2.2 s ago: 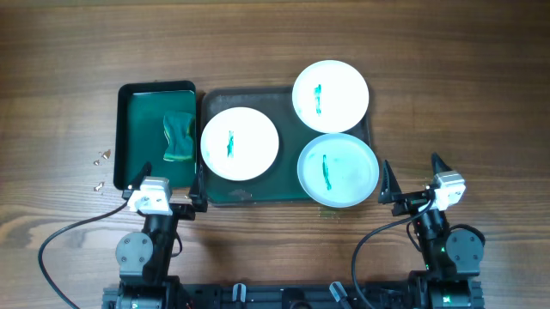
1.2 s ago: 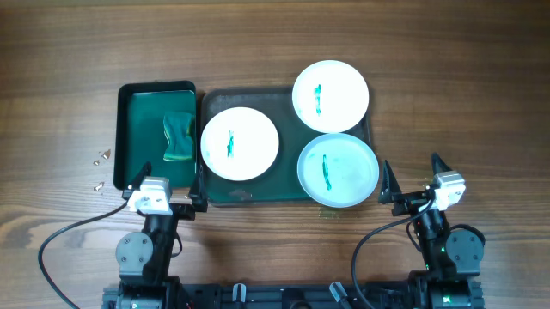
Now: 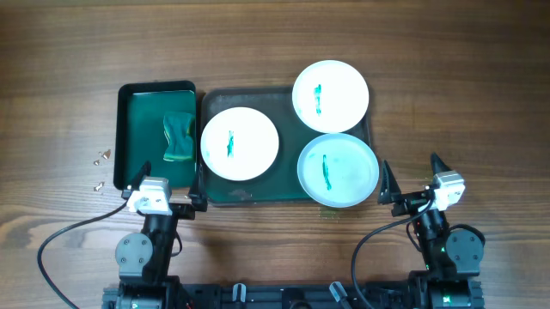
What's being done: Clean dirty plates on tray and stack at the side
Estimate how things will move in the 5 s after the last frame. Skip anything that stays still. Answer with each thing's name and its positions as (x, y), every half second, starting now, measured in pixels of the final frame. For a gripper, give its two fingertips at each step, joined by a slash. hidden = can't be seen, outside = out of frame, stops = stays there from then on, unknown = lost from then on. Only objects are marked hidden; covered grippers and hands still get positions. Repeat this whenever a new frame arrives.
robot's left gripper: (150, 161)/(196, 164) (138, 149)/(188, 152) (136, 116)/(187, 116) (164, 109)/(208, 104) (156, 115)/(200, 102) (139, 118)/(179, 103) (139, 117)/(178, 102) (141, 119)/(182, 105) (142, 120)/(182, 105) (157, 126)/(183, 117) (167, 131)/(185, 125)
robot's right gripper: (386, 161)/(431, 154) (393, 144)/(442, 135) (374, 113)/(416, 107) (365, 104)/(402, 108) (326, 116)/(351, 121) (276, 124)/(287, 123) (272, 137)/(277, 136) (280, 131)/(285, 130) (283, 137)/(283, 137) stops

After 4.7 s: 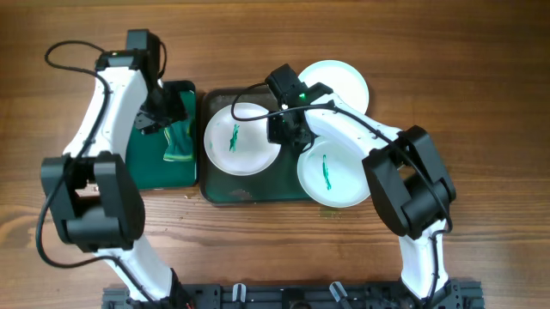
green sponge: (179, 136) (179, 136) (179, 136) (176, 141) (182, 116) (224, 130) (229, 134) (258, 140) (243, 139) (237, 138) (237, 137)
robot's left gripper: (160, 128)/(180, 120) (173, 133)/(190, 128) (172, 133)/(187, 130) (183, 138)/(183, 138) (183, 109)/(184, 109) (224, 121)/(225, 121) (234, 128)/(234, 128) (261, 131)/(262, 131) (228, 128)/(228, 128) (264, 141)/(264, 141) (245, 120)/(245, 120)

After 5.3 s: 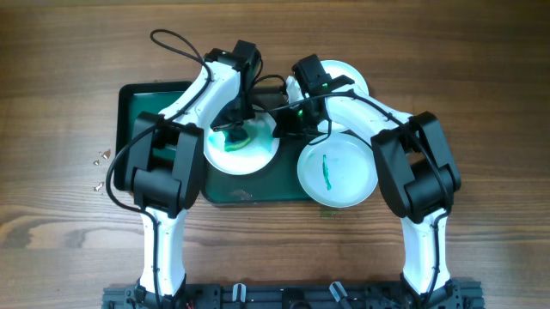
white plate: (242, 142) (241, 143) (242, 134) (242, 134) (242, 131) (242, 127) (248, 132) (260, 117) (279, 101) (278, 105) (310, 113)
green sponge: (236, 136) (232, 146) (234, 138) (241, 142) (238, 133) (223, 108) (198, 79) (198, 81) (198, 81) (198, 81) (202, 82)
robot's left gripper: (228, 128)/(228, 128) (238, 144)/(238, 144) (233, 127)/(233, 126) (258, 140)/(258, 140) (220, 130)/(220, 130) (229, 90)/(229, 90) (196, 72)/(196, 72) (194, 72)/(195, 72) (194, 72)/(194, 72) (194, 72)/(194, 72) (198, 75)/(198, 75)
robot's right gripper: (276, 134)/(276, 134) (276, 135)/(277, 135) (277, 133)/(277, 133) (278, 133)/(279, 133) (276, 134)/(276, 134) (278, 134)/(278, 134) (286, 133)/(287, 133) (298, 106)/(298, 105) (304, 91)/(305, 91) (305, 89)/(305, 89) (294, 114)/(294, 114)

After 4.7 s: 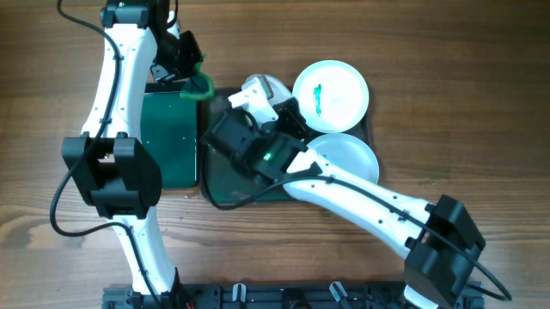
white plate: (272, 112) (335, 113) (397, 115) (419, 122) stops
light blue plate: (338, 170) (338, 170) (338, 170) (338, 170) (338, 170) (338, 170) (338, 171) (328, 169) (278, 143) (255, 136) (255, 136)
green sponge: (198, 81) (205, 83) (213, 86) (216, 87) (216, 87) (216, 87) (216, 87) (216, 87) (216, 87) (216, 87) (238, 135)
robot's left gripper: (194, 73)/(194, 73) (210, 77)/(210, 76) (214, 77)/(215, 77) (214, 77)/(215, 77) (214, 77)/(215, 77) (214, 77)/(215, 77) (214, 77)/(215, 77) (214, 77)/(215, 77) (214, 77)/(215, 77) (215, 78)/(216, 78) (239, 123)/(239, 123)
robot's right gripper: (294, 102)/(294, 102) (322, 103)/(322, 103) (452, 116)/(453, 116) (444, 142)/(454, 150) (411, 136)/(421, 142) (376, 163)/(386, 165) (374, 172)/(377, 172) (371, 175)/(372, 175) (309, 139)/(309, 139) (291, 138)/(291, 138) (290, 138)/(291, 138)

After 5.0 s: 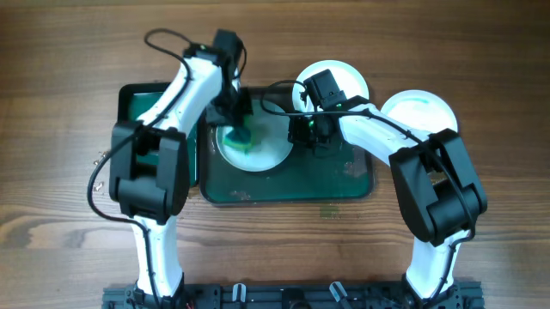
green sponge: (238, 135) (265, 143) (268, 136) (257, 152) (263, 133) (240, 144) (253, 155) (238, 147) (245, 138) (274, 138) (255, 127)
robot's left gripper: (239, 123)/(239, 123) (269, 137)/(269, 137) (251, 125)/(251, 125) (250, 146)/(250, 146) (257, 126)/(257, 126) (233, 138)/(234, 138) (260, 148)/(260, 148) (229, 136)/(229, 136) (235, 128)/(235, 128) (283, 131)/(283, 131) (241, 124)/(242, 124)

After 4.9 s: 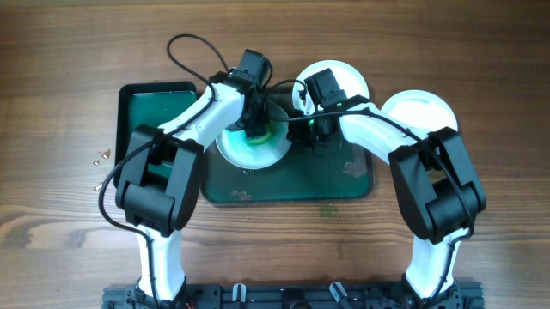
light blue plate: (254, 134) (253, 138) (256, 141) (281, 139) (303, 121) (300, 116) (286, 149) (293, 130) (393, 108) (418, 120) (418, 124)
green sponge: (258, 130) (245, 116) (234, 105) (227, 102) stops
robot's left gripper: (250, 122)/(250, 122) (230, 143)/(230, 143) (225, 94)/(225, 94) (224, 91)/(224, 91) stops
robot's right gripper: (289, 136)/(290, 136) (287, 139)/(287, 139) (293, 142)/(293, 142) (321, 127)/(321, 127) (326, 111)/(326, 111) (315, 108)/(315, 108) (301, 128)/(301, 127) (325, 118)/(325, 118) (440, 113)/(440, 113) (456, 134)/(462, 139) (414, 88)/(431, 98)

